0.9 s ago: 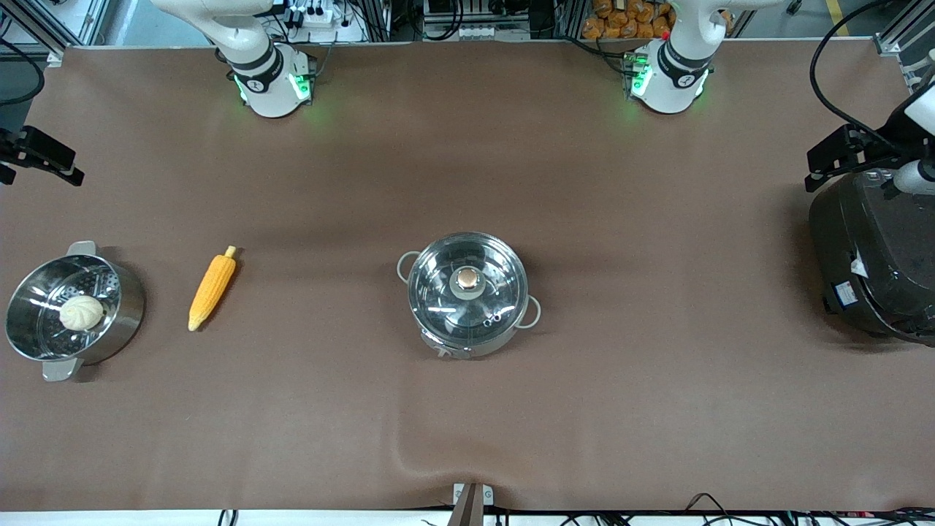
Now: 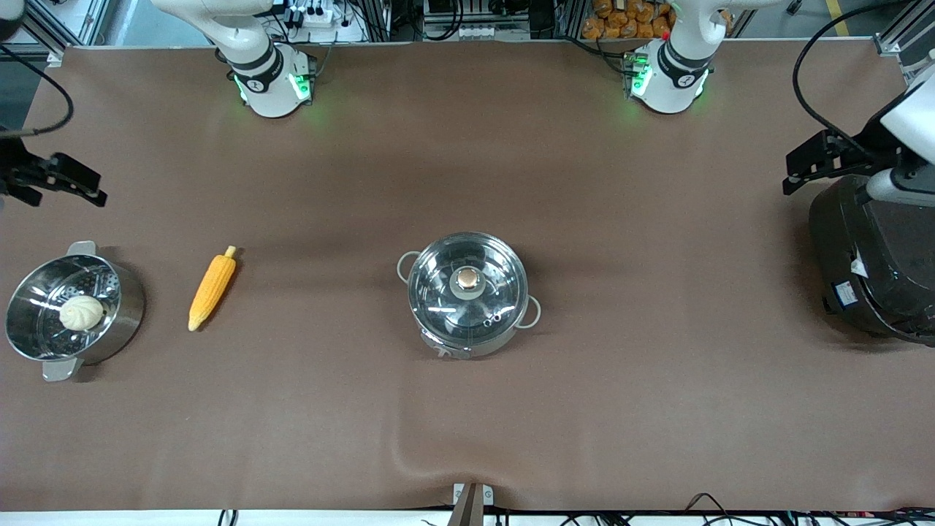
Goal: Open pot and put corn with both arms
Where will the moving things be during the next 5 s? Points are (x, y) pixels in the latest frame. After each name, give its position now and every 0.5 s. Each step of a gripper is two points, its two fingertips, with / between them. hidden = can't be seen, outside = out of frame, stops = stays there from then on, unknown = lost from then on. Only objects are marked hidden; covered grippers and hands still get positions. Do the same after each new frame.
yellow corn cob: (212, 288) (212, 288) (211, 288) (211, 288) (210, 288) (210, 288) (227, 289) (272, 288) (398, 273) (479, 288) (483, 294)
glass pot lid: (467, 286) (467, 286) (467, 286) (467, 286) (467, 286) (467, 286) (485, 292) (548, 314) (673, 344) (678, 337) (667, 338)
robot's left gripper: (788, 190)/(854, 199) (717, 237)/(776, 248) (560, 269)/(612, 275) (466, 275)/(512, 281) (444, 279)/(488, 285) (444, 282)/(484, 284) (452, 284)/(476, 285) (505, 294)/(532, 289) (681, 356)/(703, 342) (682, 344)/(702, 333) (661, 344)/(679, 334)
robot's right gripper: (43, 202)/(103, 202) (106, 247)/(157, 247) (157, 266)/(200, 266) (177, 278)/(212, 288) (185, 279)/(217, 292) (205, 283)/(221, 290) (210, 286)/(225, 288) (258, 290)/(275, 290) (390, 272)/(408, 272) (488, 288)/(504, 288) (465, 288)/(487, 289)

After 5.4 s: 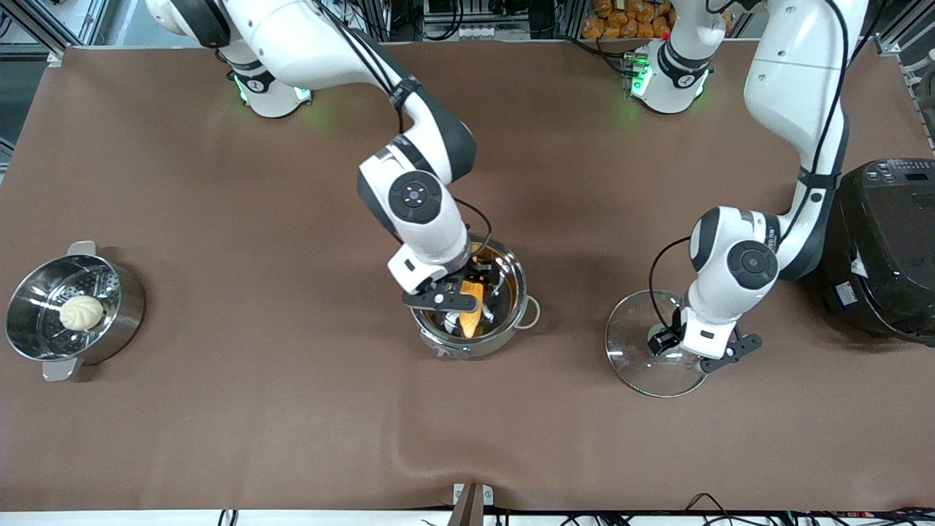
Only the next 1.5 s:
robot's left gripper: (659, 352)/(684, 338) (718, 320)/(762, 303) (768, 229)/(828, 221) (780, 158)/(848, 164)
robot's right gripper: (440, 282)/(483, 285) (265, 283)/(315, 290) (120, 219)/(179, 222) (40, 182)/(101, 186)

